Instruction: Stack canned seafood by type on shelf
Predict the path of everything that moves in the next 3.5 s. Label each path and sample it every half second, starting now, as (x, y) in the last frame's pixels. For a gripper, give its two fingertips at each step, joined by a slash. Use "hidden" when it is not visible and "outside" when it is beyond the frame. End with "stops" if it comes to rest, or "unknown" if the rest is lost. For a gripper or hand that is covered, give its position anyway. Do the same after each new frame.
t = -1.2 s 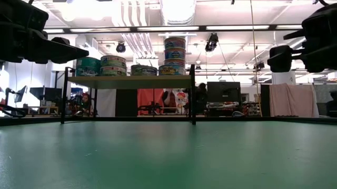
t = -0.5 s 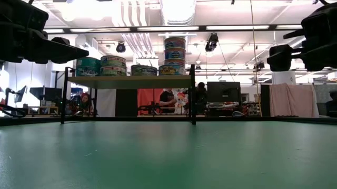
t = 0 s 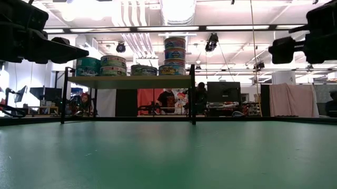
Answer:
robot's right gripper: (308, 55)/(271, 62) (309, 34)/(273, 45) stops

